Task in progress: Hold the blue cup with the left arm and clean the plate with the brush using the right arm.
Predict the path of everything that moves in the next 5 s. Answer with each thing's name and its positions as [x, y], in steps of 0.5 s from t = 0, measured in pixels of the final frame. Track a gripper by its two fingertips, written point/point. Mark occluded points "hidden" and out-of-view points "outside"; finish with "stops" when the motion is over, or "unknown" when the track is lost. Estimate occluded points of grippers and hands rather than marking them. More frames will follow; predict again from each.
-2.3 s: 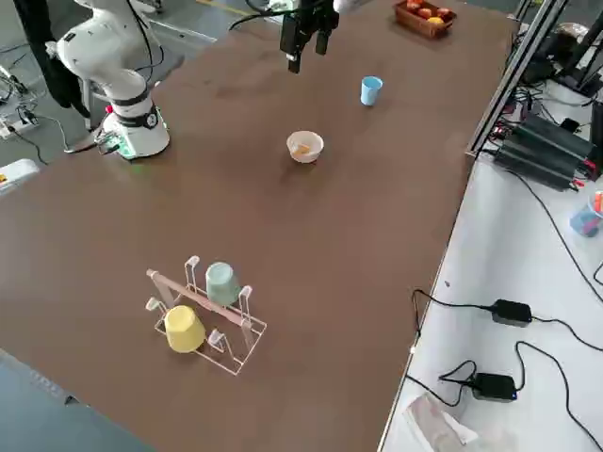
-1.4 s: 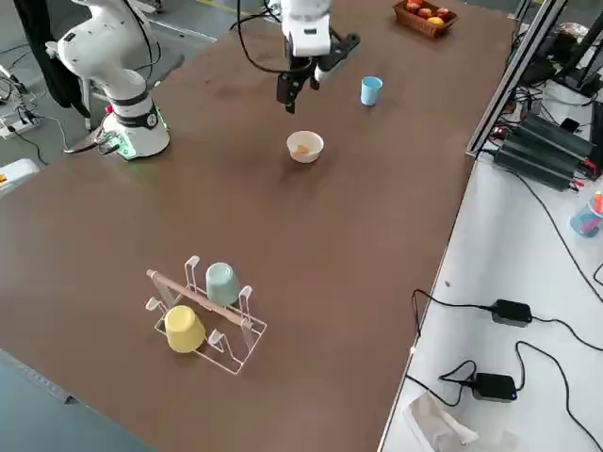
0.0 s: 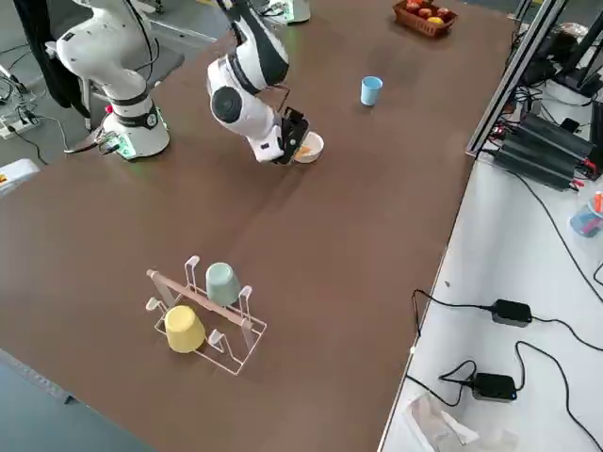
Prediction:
robot's left gripper: outside/[426, 4] [403, 18]/[418, 34] [391, 43]/[408, 55] [381, 59]/[399, 69] [369, 73]/[387, 83] [366, 78]/[385, 87] [363, 81]/[383, 91] [362, 83]/[381, 93] [362, 86]/[381, 95] stops
robot's right gripper: [287, 153]/[301, 127] [287, 167]/[297, 142] [284, 168]/[293, 143] [291, 162]/[299, 138] [293, 161]/[299, 140] [295, 159]/[299, 143] [296, 157]/[298, 146] stops

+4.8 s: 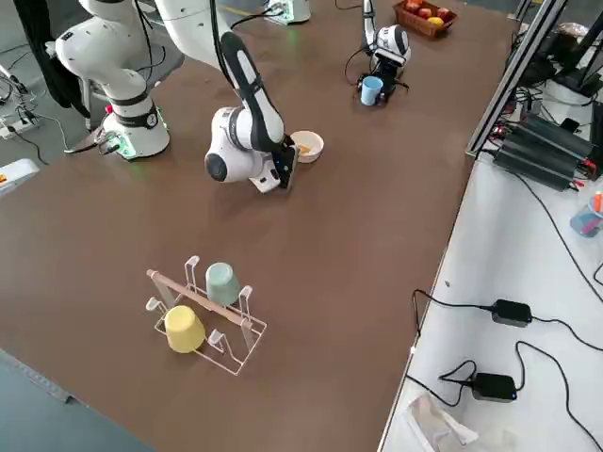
orange brush with white bristles: [301, 149] [301, 149] [301, 149] [301, 148] [305, 146] [308, 143] [316, 128] [326, 106] [331, 95] [332, 92] [331, 88]
robot's right gripper: [297, 155]/[298, 149] [297, 153]/[297, 150] [297, 152]/[297, 151] [297, 152]/[297, 151] [301, 148]/[302, 146] [304, 142]/[304, 141] [309, 127]/[309, 126] [319, 105]/[319, 104] [328, 86]/[329, 85] stops

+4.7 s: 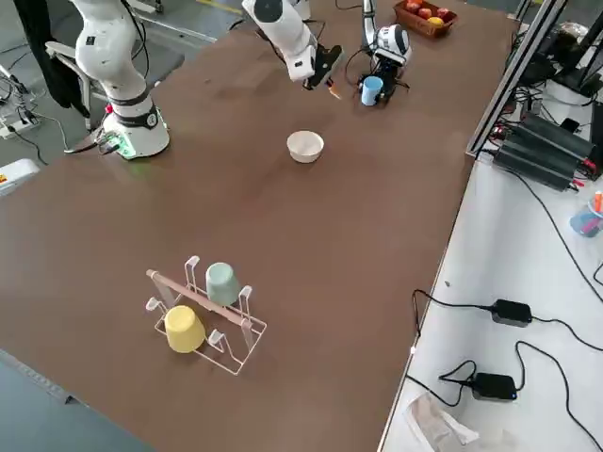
orange brush with white bristles: [333, 90] [329, 86] [335, 71] [342, 59] [350, 53] [360, 53] [368, 57] [374, 61] [378, 67] [379, 71] [376, 74]
robot's right gripper: [329, 84]/[330, 83] [329, 79]/[329, 78] [336, 61]/[337, 60] [340, 46]/[341, 46] [352, 41]/[353, 40] [362, 41]/[363, 40] [368, 45]/[369, 44] [375, 47]/[376, 46] [381, 54]/[382, 53] [379, 58]/[380, 58] [376, 60]/[376, 59]

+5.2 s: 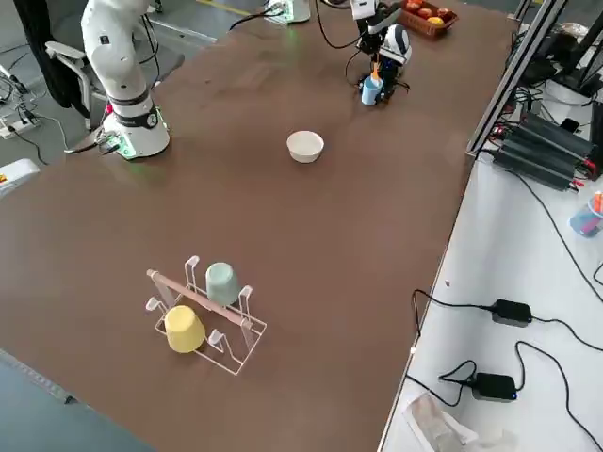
orange brush with white bristles: [375, 75] [373, 79] [372, 82] [370, 84] stops
robot's right gripper: [376, 61]/[377, 60] [374, 65]/[375, 64] [372, 72]/[373, 71] [369, 76]/[370, 75] [371, 75]/[372, 74] [377, 74]/[378, 74] [382, 84]/[383, 83] [377, 81]/[377, 81] [374, 79]/[375, 78] [376, 78]/[377, 78] [382, 81]/[383, 80]

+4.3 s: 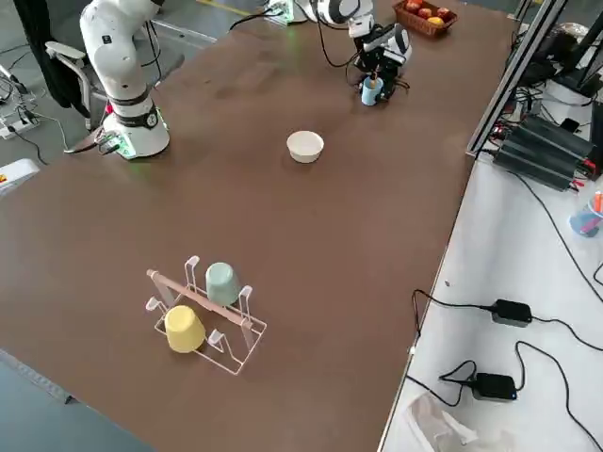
orange brush with white bristles: [372, 88] [372, 88] [372, 89] [372, 89] [373, 85] [373, 80] [373, 74] [373, 69] [371, 73] [367, 79] [359, 89]
robot's left gripper: [363, 90]/[377, 96] [363, 90]/[377, 96] [363, 90]/[378, 96] [363, 90]/[378, 96] [363, 90]/[378, 96] [363, 90]/[378, 96] [363, 90]/[378, 96] [364, 88]/[381, 95] [366, 83]/[387, 91] [367, 81]/[388, 88] [369, 72]/[390, 80]
robot's right gripper: [374, 79]/[375, 78] [381, 79]/[382, 79] [380, 84]/[381, 83] [375, 85]/[376, 85] [377, 80]/[378, 80] [378, 71]/[379, 71] [382, 63]/[383, 62] [381, 60]/[382, 59] [381, 65]/[382, 65] [377, 73]/[378, 72] [371, 81]/[372, 81]

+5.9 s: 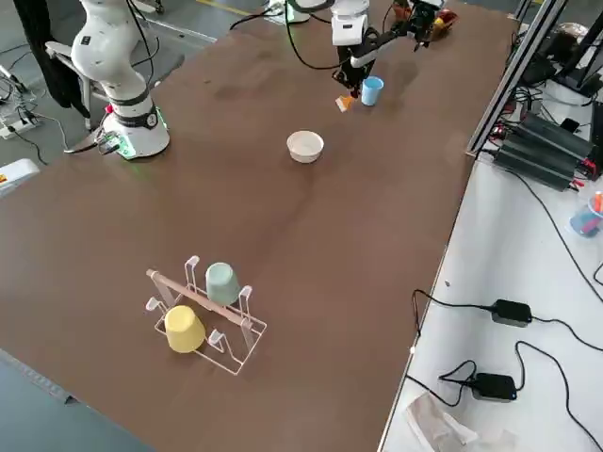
orange brush with white bristles: [346, 102] [340, 108] [335, 114] [330, 121] [329, 123] [328, 126] [326, 128] [323, 130] [319, 131] [315, 134] [310, 136]
robot's left gripper: [394, 40]/[415, 48] [402, 15]/[419, 30] [408, 0]/[423, 17] [417, 1]/[431, 9] outside outside outside outside outside stops
robot's right gripper: [355, 96]/[356, 95] [347, 104]/[348, 103] [339, 108]/[341, 107] [335, 115]/[336, 114] [327, 123]/[329, 122] [326, 125]/[328, 124] [325, 123]/[326, 122] [324, 124]/[325, 123] [319, 127]/[320, 126] [314, 130]/[315, 129] [309, 131]/[311, 130]

